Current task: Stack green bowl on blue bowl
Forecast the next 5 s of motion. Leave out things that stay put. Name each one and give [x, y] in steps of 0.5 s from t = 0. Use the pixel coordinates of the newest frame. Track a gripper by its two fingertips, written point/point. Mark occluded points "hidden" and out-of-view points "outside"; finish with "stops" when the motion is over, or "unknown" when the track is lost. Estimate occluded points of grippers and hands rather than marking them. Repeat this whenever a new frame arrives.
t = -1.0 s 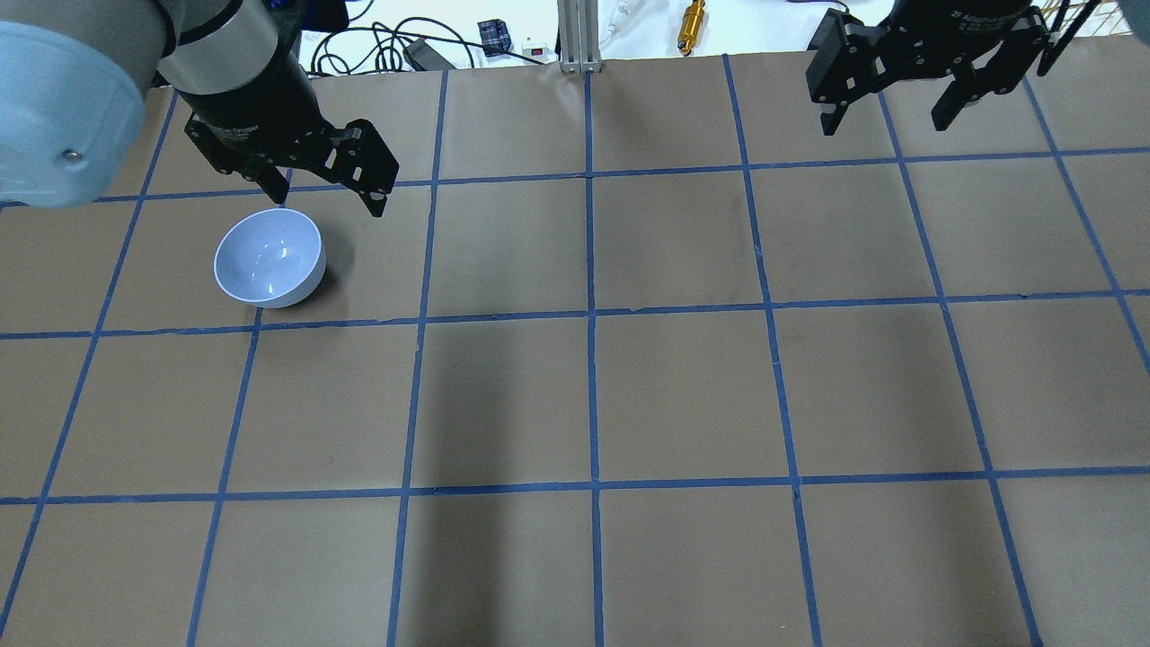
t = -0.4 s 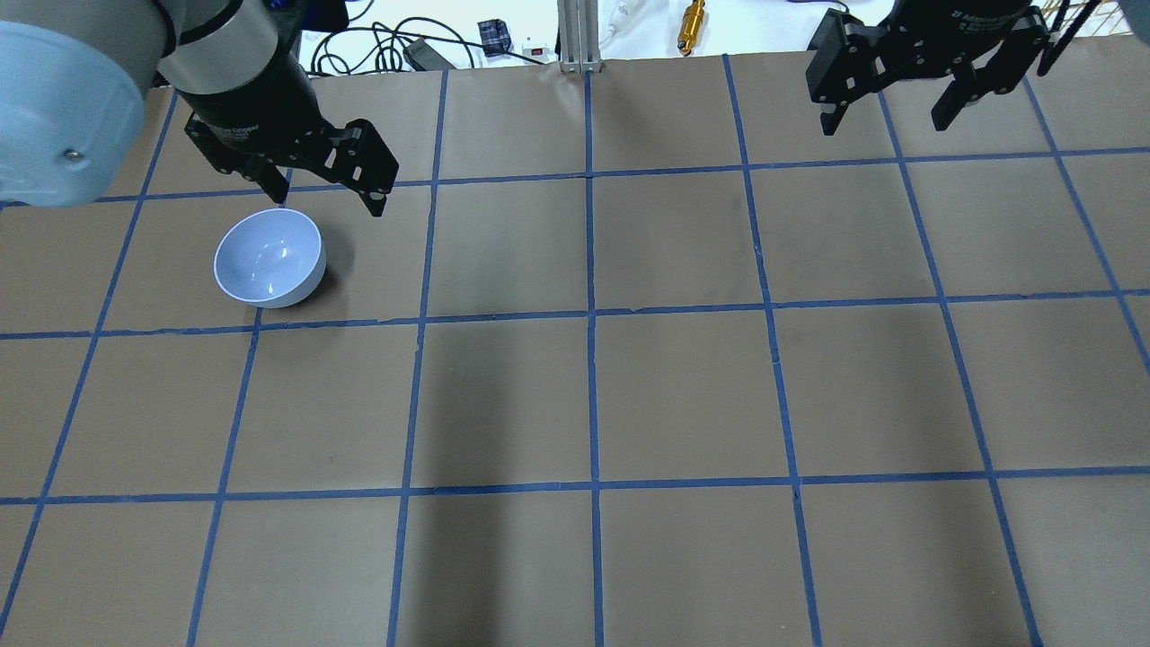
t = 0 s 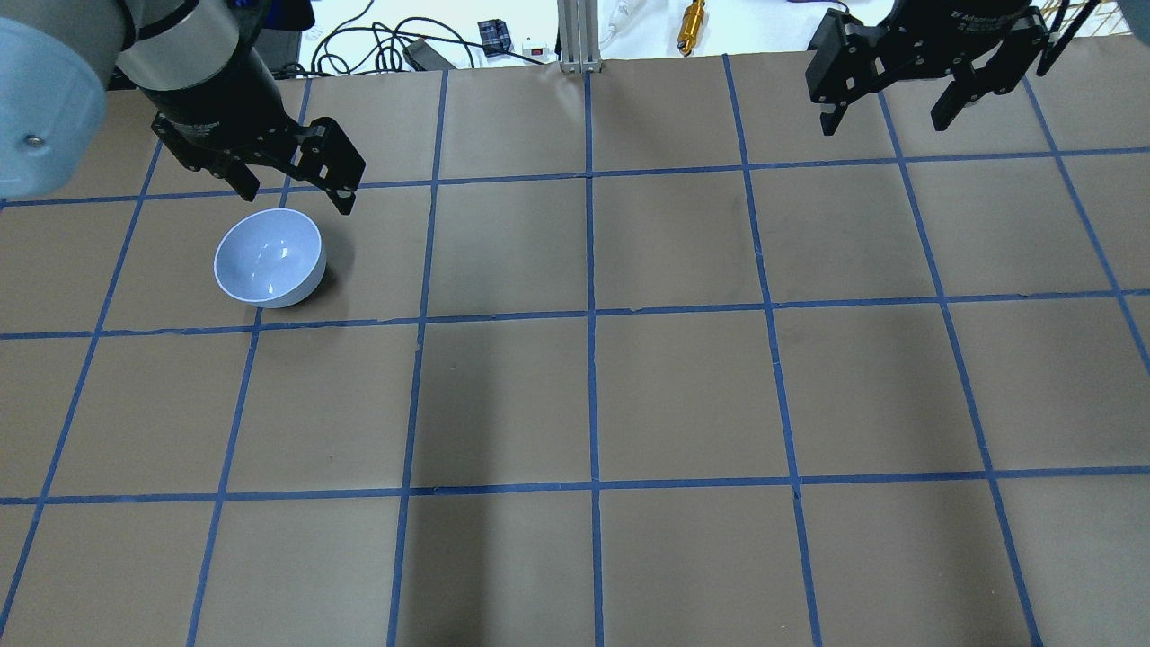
robot's left gripper: [260, 194]/[348, 206] [102, 202]/[179, 239] outside outside outside outside outside outside outside outside outside

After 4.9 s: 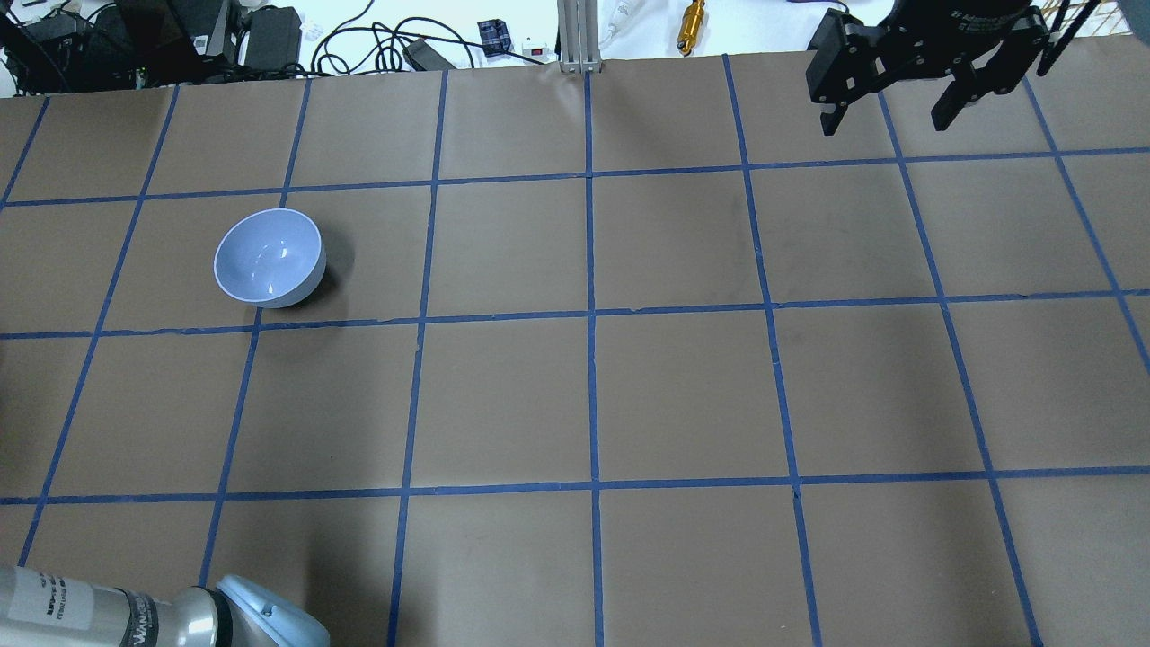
green bowl: hidden hidden hidden [223, 165] [250, 206] [258, 228] [263, 244] stops
robot's left gripper: outside outside [44, 204]/[42, 209] [204, 216]/[203, 220] [245, 266]/[244, 270] [246, 274]/[245, 279] [234, 239]/[226, 291] [179, 206]/[193, 268] [220, 193]/[292, 224] [290, 211]/[382, 211] [275, 219]/[371, 216]

